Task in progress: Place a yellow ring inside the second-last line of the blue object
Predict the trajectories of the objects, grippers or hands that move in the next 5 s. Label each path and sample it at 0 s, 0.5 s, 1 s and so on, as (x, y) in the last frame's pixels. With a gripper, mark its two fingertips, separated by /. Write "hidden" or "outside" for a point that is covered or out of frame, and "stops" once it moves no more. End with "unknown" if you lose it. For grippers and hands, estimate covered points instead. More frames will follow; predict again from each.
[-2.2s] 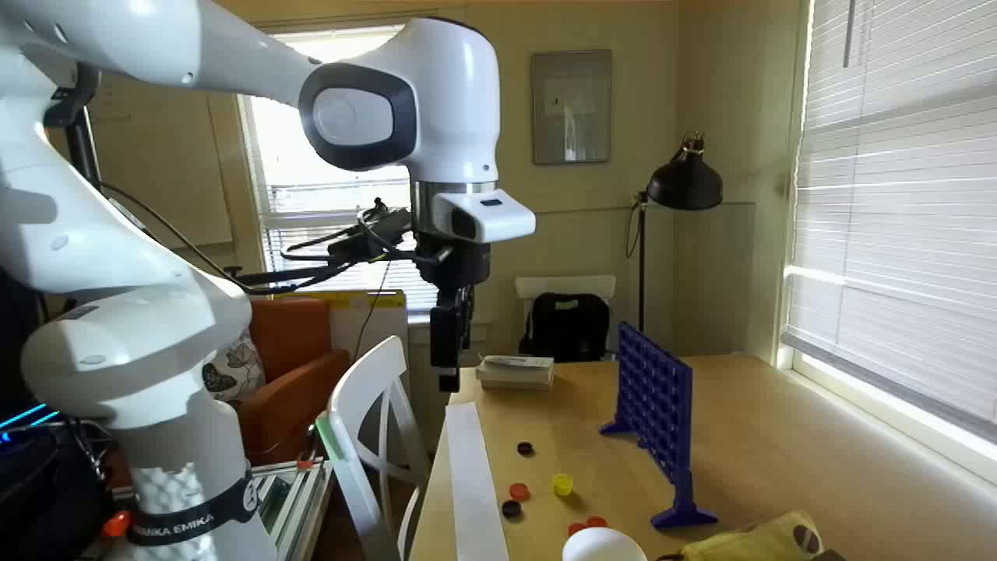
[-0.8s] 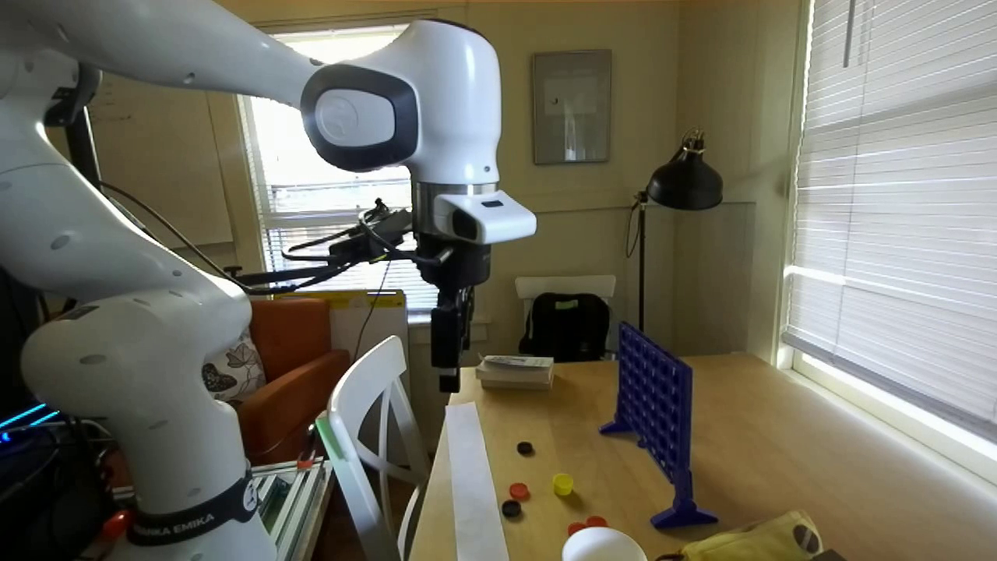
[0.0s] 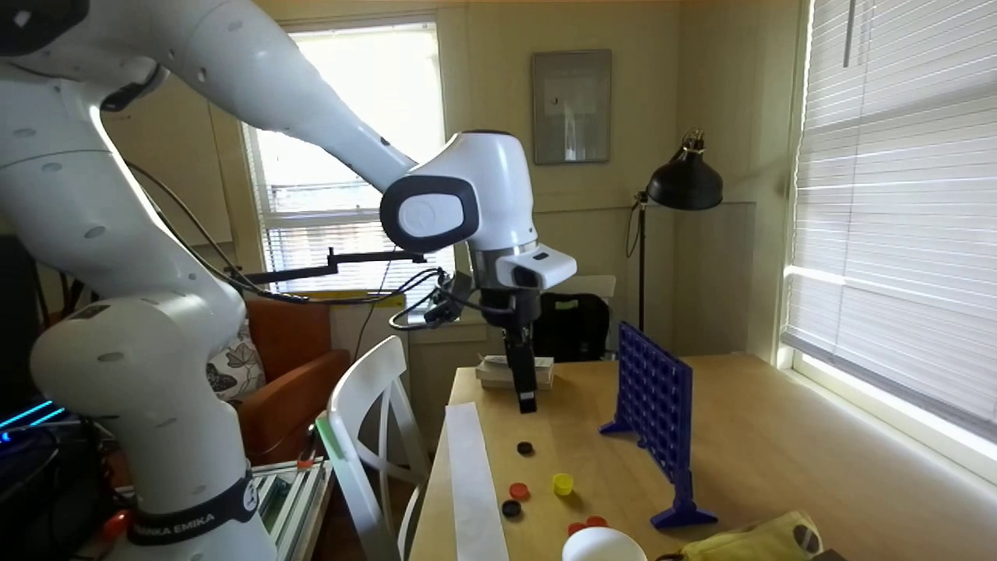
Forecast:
gripper: (529, 411)/(523, 379) (539, 441)/(534, 405) (539, 468)/(534, 430) (540, 471)/(534, 433) (554, 482)/(547, 445) (562, 486)/(555, 452) (566, 490)/(560, 459) (563, 489)/(558, 462) (563, 490)/(559, 470) (564, 492)/(560, 472) (568, 490)/(566, 475)

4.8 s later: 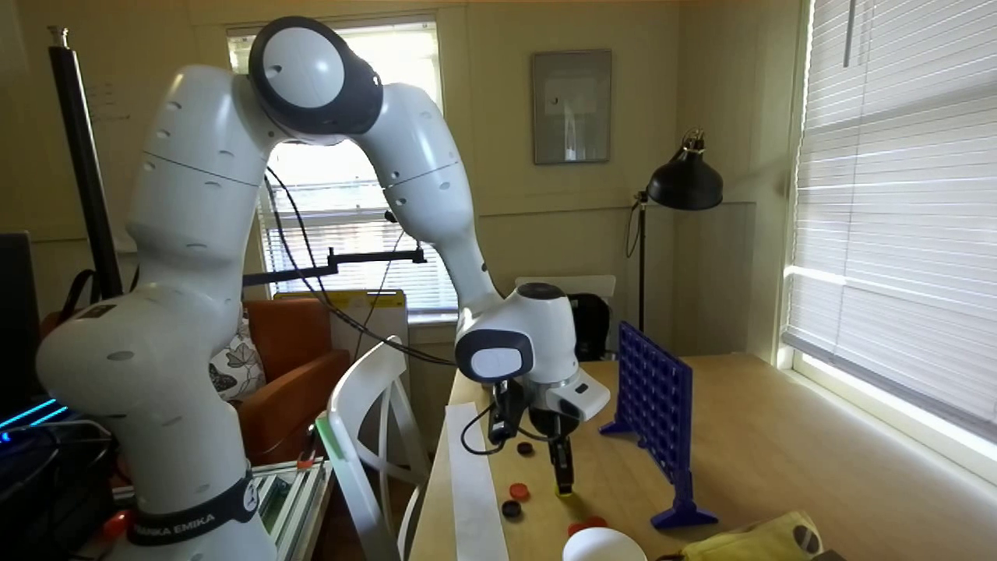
yellow ring: hidden hidden hidden hidden (644, 304) (645, 316) (643, 317) (642, 321) (643, 333) (650, 339) (660, 340)
gripper: (565, 491)/(563, 476) (576, 469)/(572, 455) (577, 397)/(572, 385) (619, 326)/(612, 316) (648, 317)/(639, 308) (648, 328)/(638, 319) (646, 328)/(637, 319) (643, 323)/(633, 314) (644, 341)/(634, 331) (651, 350)/(641, 340) (664, 348)/(653, 339)

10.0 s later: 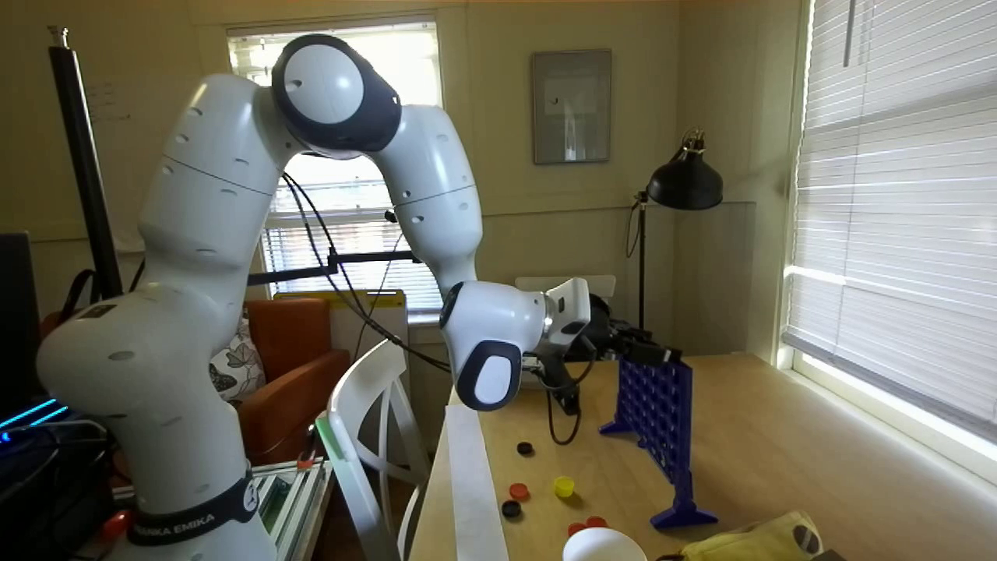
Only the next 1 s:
gripper: (677, 354)/(650, 337) (679, 300)/(647, 286) (618, 313)/(595, 294)

